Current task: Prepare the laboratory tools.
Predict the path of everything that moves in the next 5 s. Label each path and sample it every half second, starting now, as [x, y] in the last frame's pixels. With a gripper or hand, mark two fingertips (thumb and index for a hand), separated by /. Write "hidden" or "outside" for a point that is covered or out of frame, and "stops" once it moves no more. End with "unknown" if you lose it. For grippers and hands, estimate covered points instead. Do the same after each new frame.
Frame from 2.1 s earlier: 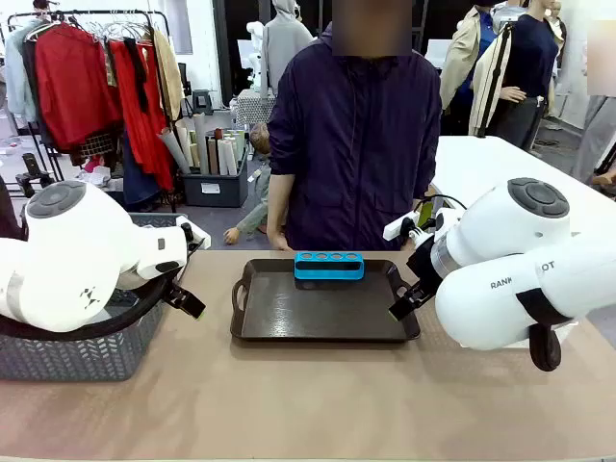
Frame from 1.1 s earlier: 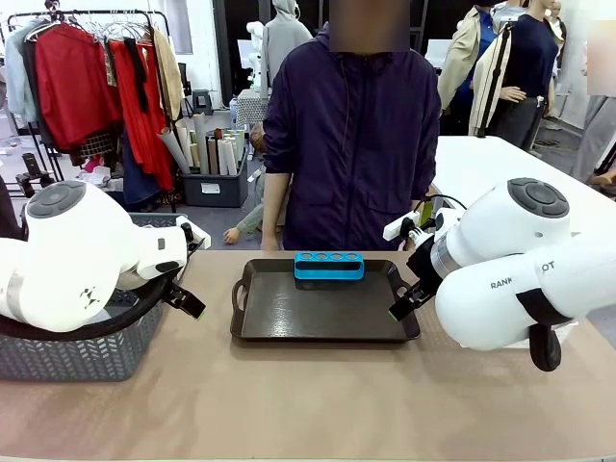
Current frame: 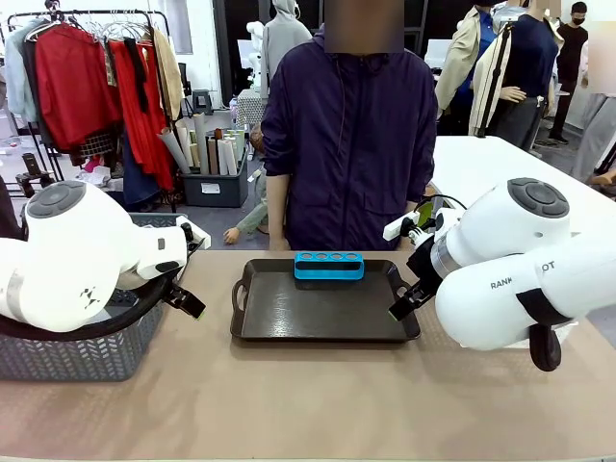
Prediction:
blue-capped tube of yellow liquid: hidden hidden [482, 281] [482, 281] [482, 281] [482, 281] [482, 281] [482, 281] [485, 281] [489, 280] [450, 220]
left gripper: [200, 317]/[197, 319] [219, 313]/[215, 317] [213, 288]/[210, 293] [212, 240]/[208, 245] [213, 214]/[209, 219] [209, 199]/[205, 205] [205, 188]/[201, 194] [208, 185]/[204, 191] [209, 186]/[205, 191] [210, 187]/[206, 192] [158, 181]/[145, 185]
right gripper: [391, 315]/[396, 320] [377, 318]/[382, 324] [390, 293]/[394, 298] [417, 244]/[422, 250] [443, 205]/[448, 211] [459, 186]/[464, 192] [469, 184]/[474, 191] stops
hand on the right: outside outside [399, 260]/[405, 271] [395, 260]/[401, 271] [391, 257]/[397, 270] [393, 254]/[400, 266] [406, 245]/[413, 256] [419, 227]/[428, 234] [449, 247]/[461, 254] [483, 277]/[499, 285] [446, 224]/[462, 221]

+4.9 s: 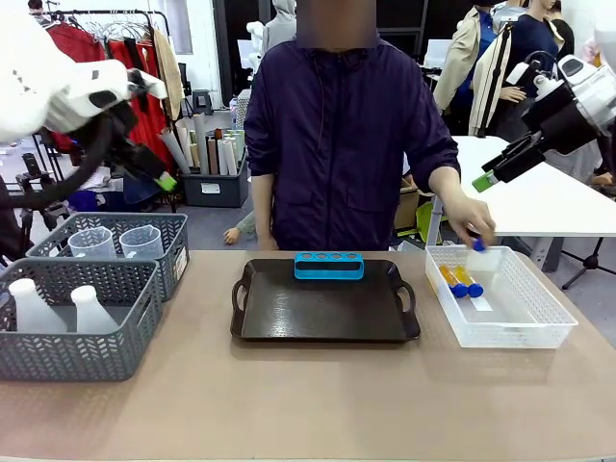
blue-capped tube of yellow liquid: [473, 238] [362, 148] [333, 42] [335, 29] [336, 16] [336, 8] [348, 86] [361, 217] [353, 249] [353, 255] [353, 255]
left gripper: [174, 183]/[169, 189] [94, 174]/[48, 169] [79, 193]/[31, 189] [84, 208]/[39, 205] [89, 222]/[47, 222] [98, 231]/[56, 235] [104, 243]/[61, 247] [102, 252]/[63, 257] [103, 252]/[64, 257] [102, 259]/[69, 264] [96, 256]/[72, 261]
hand on the left: [277, 257]/[271, 269] [279, 258]/[273, 270] [279, 259]/[273, 271] [277, 260]/[271, 272] [275, 260]/[270, 273] [274, 261]/[269, 273] [274, 261]/[269, 273] [282, 259]/[276, 271] [292, 257]/[286, 269] stops
hand on the right: [471, 244]/[487, 244] [349, 140]/[360, 128] [335, 19]/[332, 3] [339, 12]/[335, 2] [342, 4]/[338, 1] [344, 0]/[339, 0] [347, 66]/[352, 50] [354, 206]/[366, 197] [348, 237]/[357, 229] [379, 229]/[364, 220] [404, 231]/[400, 227]

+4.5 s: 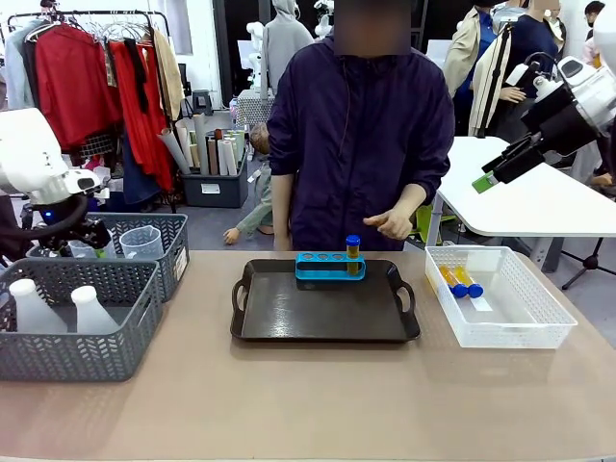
blue-capped tube of yellow liquid: [468, 281] [468, 281] [468, 281] [469, 281] [473, 274] [458, 229] [381, 135] [337, 60] [331, 10] [333, 5] [335, 4]
clear plastic measuring cup: [93, 254] [95, 251] [96, 249] [100, 239] [116, 205] [142, 184] [144, 186] [167, 192] [235, 219] [280, 225] [286, 224]
left gripper: [102, 259]/[69, 264] [96, 256]/[72, 261] [90, 254]/[75, 258] [87, 244]/[80, 247] [100, 208]/[95, 211] [124, 188]/[119, 191] [125, 189]/[121, 192] [148, 194]/[144, 197] [217, 219]/[213, 222] [260, 226]/[255, 228] [267, 225]/[262, 228]
hand on the left: [292, 257]/[286, 269] [290, 257]/[284, 270] [288, 258]/[282, 270] [285, 257]/[280, 270] [282, 255]/[277, 268] [279, 256]/[273, 269] [275, 256]/[269, 269] stops
hand on the right: [379, 229]/[364, 220] [404, 231]/[400, 227] [429, 233]/[435, 233] [454, 245]/[469, 249] [474, 279]/[491, 283] [453, 227]/[469, 225] [370, 119]/[384, 111] [328, 43]/[339, 32] [334, 0]/[334, 0] [339, 0]/[336, 0] [342, 0]/[339, 0]

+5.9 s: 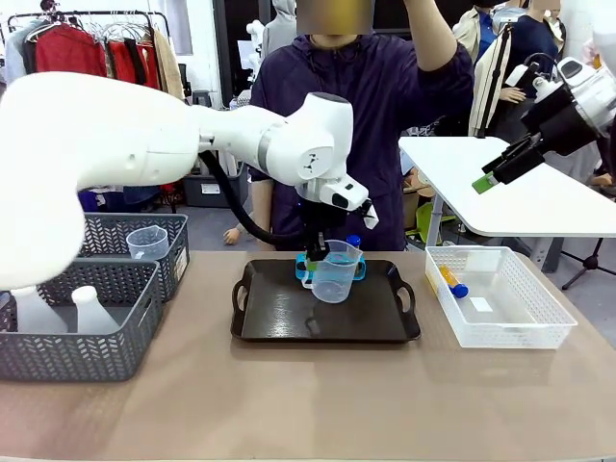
blue-capped tube of yellow liquid: [342, 7] [338, 12] [336, 35] [328, 77] hidden hidden [339, 255] stops
blue-capped tube of amber liquid: [452, 281] [452, 281] [452, 281] [452, 281] [452, 281] [452, 281] [452, 281] [452, 281] [452, 281] [458, 274] [464, 265]
clear plastic measuring cup: [333, 271] [352, 279] [358, 281] stops
left gripper: [314, 268]/[309, 270] [332, 275]/[328, 278] [340, 274]/[335, 278] [343, 260]/[335, 268] [331, 251]/[320, 261] [292, 240]/[280, 246] [253, 229]/[241, 232] [242, 223]/[229, 226] [240, 218]/[225, 223] [179, 194]/[140, 192] [102, 164]/[33, 154]
hand on the left: [275, 260]/[269, 272] [274, 260]/[268, 272] [273, 259]/[268, 272] [273, 258]/[268, 270] [274, 258]/[269, 270] [280, 257]/[274, 269] [286, 256]/[280, 269] [287, 257]/[282, 269] [287, 255]/[281, 268] [282, 254]/[276, 266] [276, 252]/[270, 265]
hand on the right: [348, 0]/[345, 0] [342, 0]/[340, 0] [338, 13]/[336, 12] [327, 75]/[324, 76] [330, 159]/[329, 156] [332, 183]/[335, 186] [335, 208]/[342, 216] [382, 205]/[387, 216] [443, 262]/[455, 269] [457, 271]/[473, 275] [458, 265]/[477, 267]

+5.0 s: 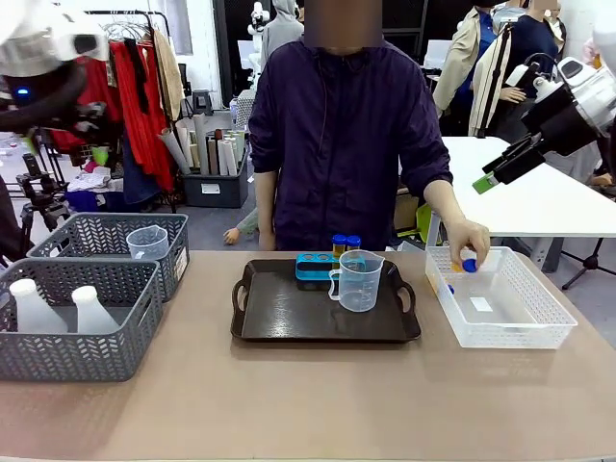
blue-capped tube of amber liquid: [464, 265] [390, 164] [339, 90] [332, 41] [329, 6] [327, 4] [324, 8] [321, 25] [320, 75] [320, 176] [321, 228]
left gripper: [102, 164]/[33, 154] [31, 189]/[0, 183] [39, 202]/[0, 199] [37, 209]/[0, 210] [40, 250]/[0, 251] [40, 266]/[0, 269] [42, 279]/[0, 282] [46, 287]/[0, 289] [50, 292]/[0, 295] [52, 295]/[3, 297] [43, 297]/[12, 300]
hand on the right: [458, 265]/[477, 267] [379, 147]/[393, 143] [330, 72]/[343, 62] [328, 22]/[334, 12] [332, 0]/[332, 0] [330, 0]/[329, 0] [327, 1]/[326, 3] [322, 4]/[323, 9] [321, 47]/[320, 58] [321, 152]/[317, 160] [319, 204]/[318, 216]

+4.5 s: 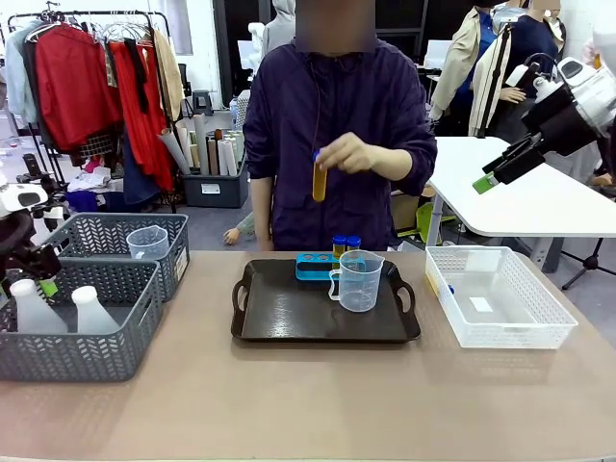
blue-capped tube of amber liquid: [320, 176] [321, 228] [322, 243] [323, 255] stops
blue-capped tube of yellow liquid: [440, 283] [440, 283] [440, 283] [440, 283] [440, 283] [440, 283] [442, 283] [444, 283] [449, 266] [428, 208] [372, 121]
white conical flask: [39, 317] [41, 317] [41, 316] [40, 306] [34, 260] [29, 221] [28, 211] [28, 201] [28, 173] [47, 122] [102, 97]
left gripper: [52, 295]/[3, 297] [43, 297]/[12, 300] [44, 296]/[12, 299] [44, 285]/[12, 289] [40, 240]/[8, 242] [37, 201]/[5, 202] [37, 191]/[4, 192] [37, 181]/[3, 181] [38, 153]/[4, 152] [59, 102]/[27, 98] [115, 79]/[88, 73]
hand on the left: [273, 259]/[268, 271] [274, 259]/[269, 271] [278, 258]/[272, 270] [281, 257]/[275, 270] [285, 258]/[279, 271] [287, 258]/[281, 271] [282, 256]/[277, 269] [278, 254]/[272, 266] [274, 254]/[268, 266] [271, 257]/[265, 269] [269, 258]/[264, 271]
hand on the right: [321, 152]/[317, 160] [319, 204]/[318, 216] [319, 220]/[321, 229] [327, 235]/[332, 242] [367, 244]/[373, 255] [403, 254]/[409, 267] [418, 264]/[428, 277] [434, 274]/[448, 288] [446, 264]/[464, 272] [423, 199]/[441, 200] [366, 100]/[378, 98]

